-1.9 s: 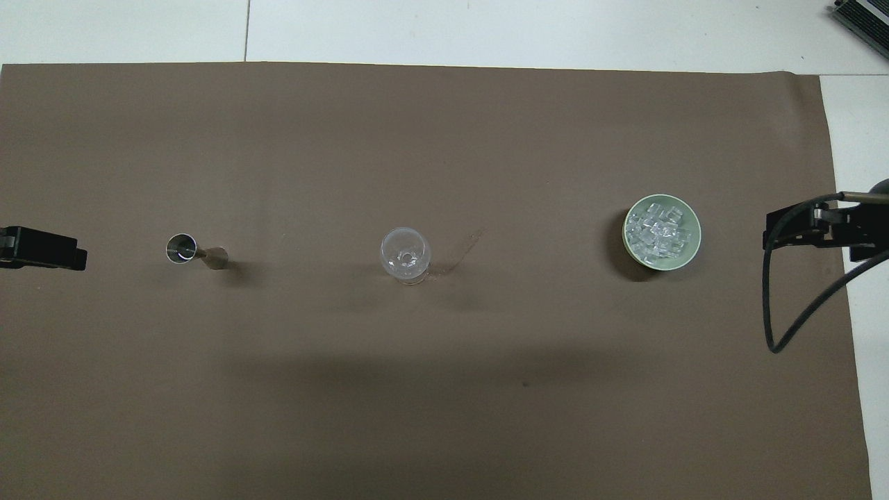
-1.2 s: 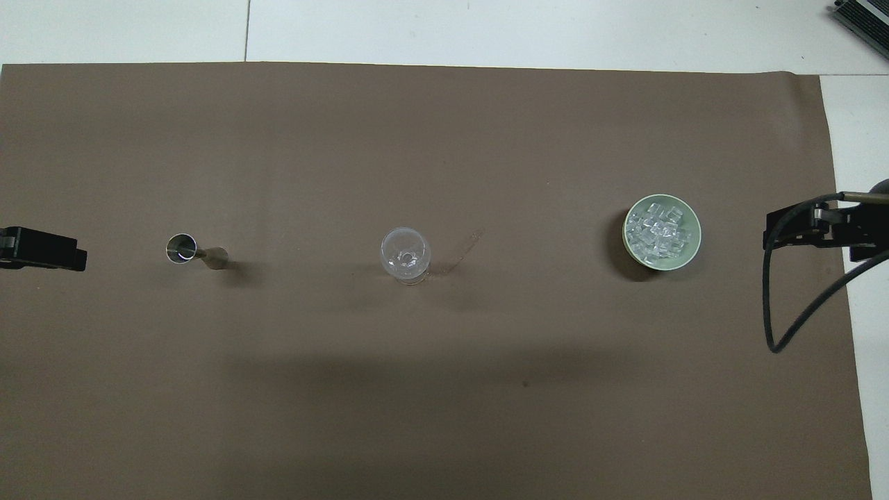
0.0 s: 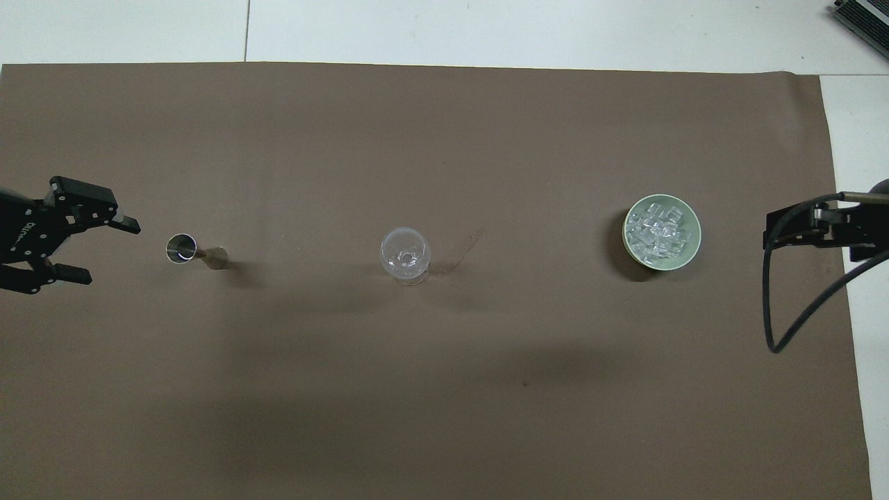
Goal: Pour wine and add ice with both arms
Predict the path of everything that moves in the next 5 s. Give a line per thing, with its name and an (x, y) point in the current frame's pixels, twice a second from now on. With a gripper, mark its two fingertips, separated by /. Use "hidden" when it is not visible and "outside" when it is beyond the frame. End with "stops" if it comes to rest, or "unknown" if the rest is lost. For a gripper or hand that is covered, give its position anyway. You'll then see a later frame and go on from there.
robot's left gripper: (129, 210)/(96, 265) (107, 195)/(98, 256) (121, 202)/(117, 258) (137, 211)/(138, 261) (175, 221)/(175, 270) (197, 223)/(196, 273) (200, 226)/(199, 276) (204, 232)/(204, 273) (207, 238)/(207, 267) (209, 244)/(209, 261) (209, 247)/(209, 258)

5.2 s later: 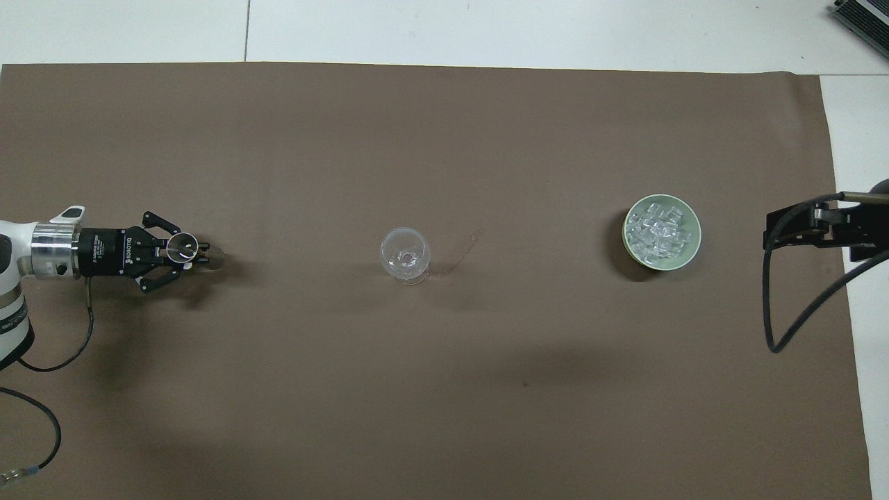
metal jigger: (196, 251) (174, 243) (157, 229) (187, 217) (231, 210) (277, 209) (322, 215) (348, 222) (353, 224) (361, 228) (368, 234)
robot's left gripper: (208, 247)/(208, 258) (186, 241)/(186, 253) (165, 223)/(165, 236) (200, 214)/(200, 227) (253, 203)/(253, 217) (285, 207)/(285, 221) (334, 213)/(335, 227) (350, 220)/(350, 234) (360, 218)/(361, 232) (366, 221)/(365, 235) (370, 228)/(368, 242)

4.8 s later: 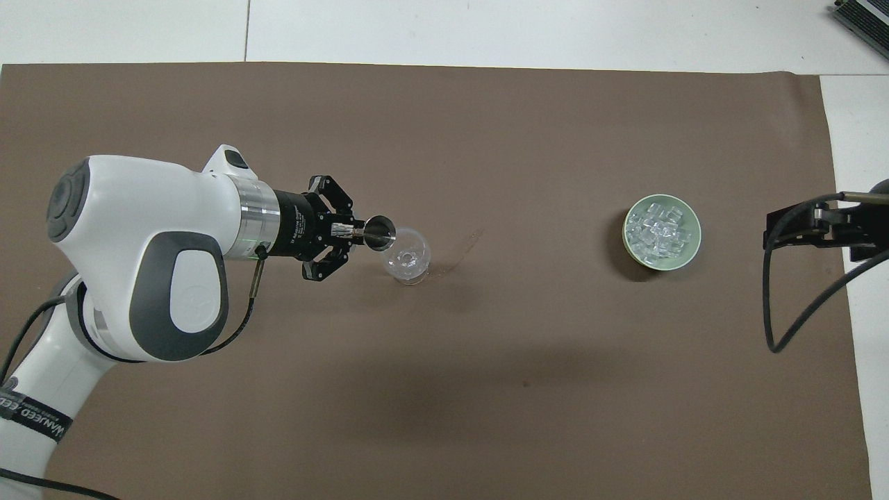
metal jigger: (367, 232) (371, 236) (372, 239) (377, 241) (379, 242) stops

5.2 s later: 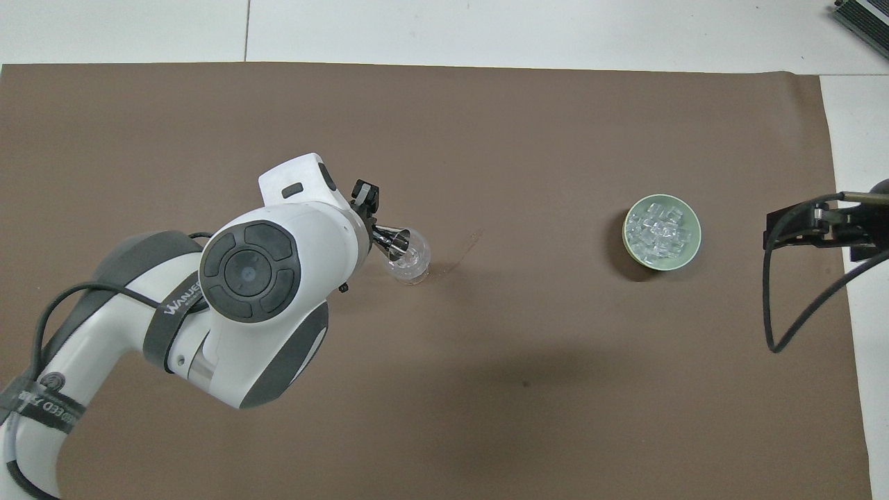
robot's left gripper: (369, 219)/(364, 232) (368, 218)/(363, 231) (367, 214)/(361, 227) (367, 207)/(361, 219) (366, 205)/(359, 217) stops

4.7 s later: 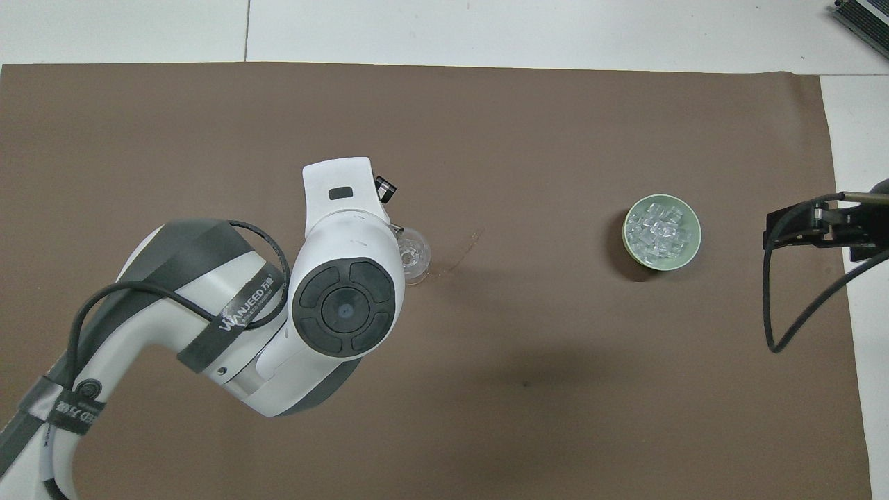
metal jigger: (381, 228) (381, 228) (383, 230) (383, 231) (383, 231) (387, 234) (346, 213) (273, 188) (235, 186) (221, 203) (207, 218)
robot's left gripper: (362, 205)/(353, 217) (360, 206)/(351, 217) (363, 208)/(355, 219) (364, 208)/(356, 220) (364, 208)/(356, 220) (370, 212)/(363, 224) (339, 200)/(336, 214) (280, 183)/(281, 197) (241, 182)/(244, 194) (228, 197)/(231, 208) (213, 216)/(216, 226)
robot's right gripper: (852, 251)/(769, 241) (852, 251)/(769, 241) (852, 251)/(769, 241) (852, 251)/(769, 241) (852, 251)/(769, 241) (852, 251)/(769, 241) (852, 251)/(769, 241) (852, 251)/(769, 241) (850, 247)/(768, 237) (808, 242)/(735, 235) (744, 237)/(684, 231)

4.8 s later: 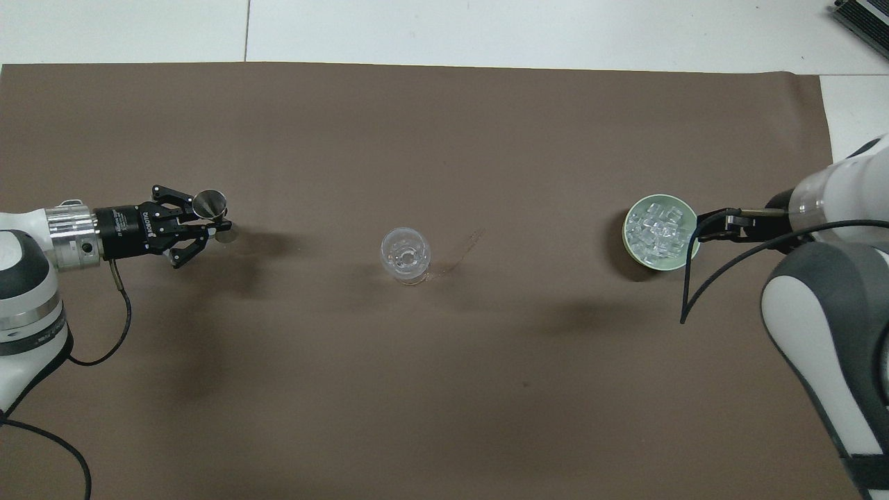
metal jigger: (215, 215) (195, 222) (192, 232) (193, 236) (188, 241) stops
robot's left gripper: (225, 212)/(228, 222) (204, 219)/(208, 229) (200, 227)/(203, 237) (201, 230)/(205, 240) (197, 229)/(205, 250) (186, 225)/(199, 271) (165, 227)/(166, 278) (120, 206)/(107, 257) (79, 169)/(54, 217) (86, 163)/(36, 193) (129, 190)/(65, 199)
robot's right gripper: (766, 241)/(701, 234) (719, 236)/(664, 231) (699, 235)/(650, 231) (686, 234)/(644, 231) (679, 234)/(648, 231) (672, 233)/(653, 232) (676, 212)/(663, 210) (702, 185)/(687, 182) (664, 168)/(648, 163) (520, 180)/(506, 172) (434, 217)/(418, 209)

